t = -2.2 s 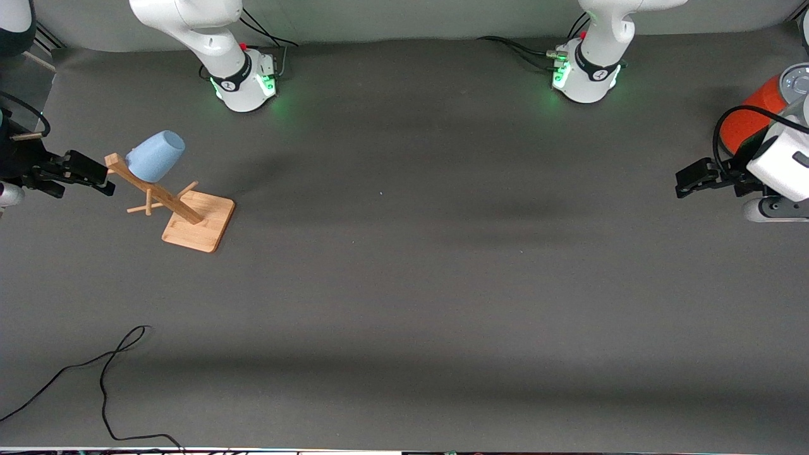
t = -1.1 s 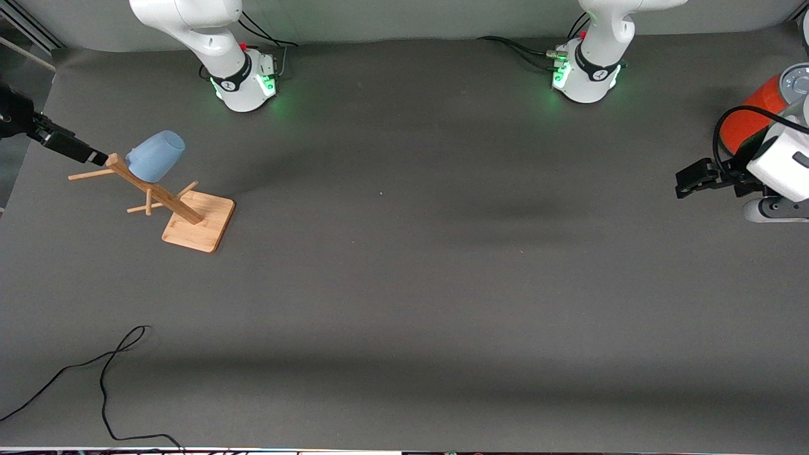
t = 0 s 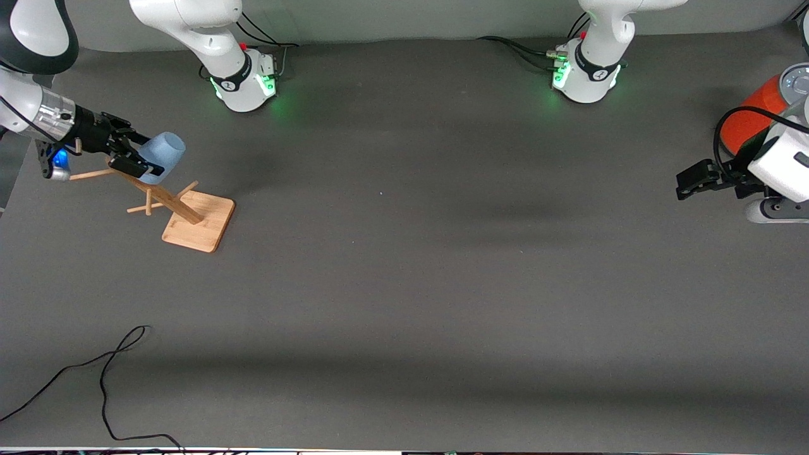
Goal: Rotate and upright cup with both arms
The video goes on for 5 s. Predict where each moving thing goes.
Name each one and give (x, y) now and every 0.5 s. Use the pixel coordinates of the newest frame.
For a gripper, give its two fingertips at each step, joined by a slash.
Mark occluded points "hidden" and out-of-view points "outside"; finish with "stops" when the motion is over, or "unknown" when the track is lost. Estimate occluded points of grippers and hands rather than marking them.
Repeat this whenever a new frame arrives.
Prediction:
light blue cup: (158, 157) (159, 156) (161, 155) (173, 147) (241, 147) (312, 171) (384, 195) (421, 200) (427, 199) stops
robot's right gripper: (151, 145)/(162, 171) (159, 147)/(168, 170) (162, 143)/(168, 168) (170, 134)/(176, 161) (242, 133)/(246, 162) (339, 159)/(344, 189) (393, 188)/(399, 215) (418, 187)/(425, 211) (417, 182)/(425, 211) (418, 178)/(427, 207) (419, 162)/(432, 192)

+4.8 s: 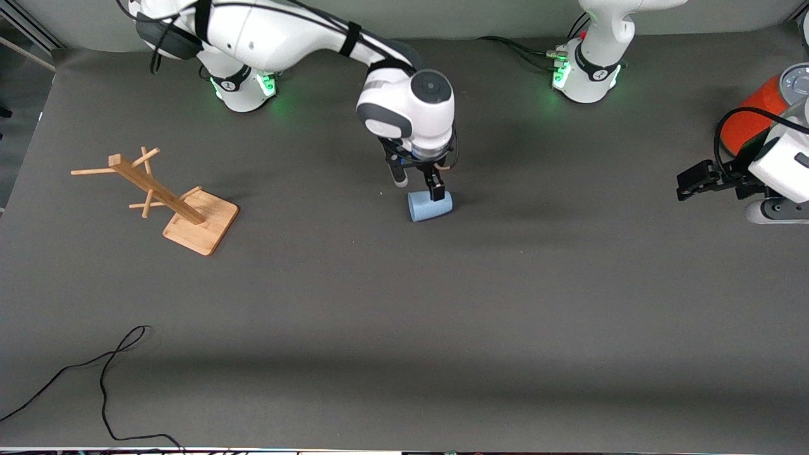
robot's left gripper: (681, 196)/(737, 195) (673, 193)/(728, 192) (605, 180)/(657, 175) (490, 168)/(537, 156) (413, 187)/(450, 171) (403, 196)/(431, 181) (415, 207)/(441, 193) (420, 207)/(442, 195) (433, 202)/(436, 199) (434, 203)/(436, 202) (444, 221)/(447, 219)
robot's right gripper: (422, 168)/(434, 197) (399, 169)/(418, 201) (297, 214)/(324, 245) (164, 218)/(201, 242) (86, 206)/(127, 220) (105, 197)/(146, 204) (102, 198)/(144, 203) (97, 199)/(140, 205) stops

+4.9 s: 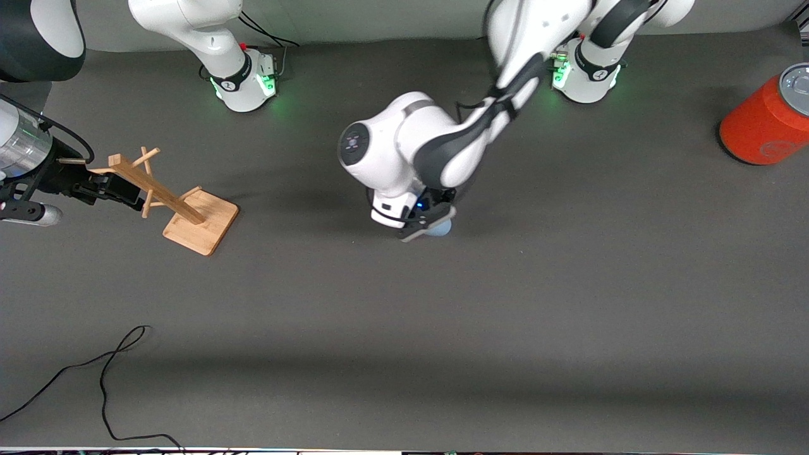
robot's left gripper: (442, 215)/(445, 213) (441, 210)/(444, 210) (448, 206)/(450, 205) (448, 208)/(451, 208) (441, 211)/(457, 209) (430, 206)/(463, 199) (455, 186)/(496, 178) (548, 170)/(596, 164) (646, 177)/(697, 176) (670, 178)/(725, 182) (671, 178)/(726, 182)

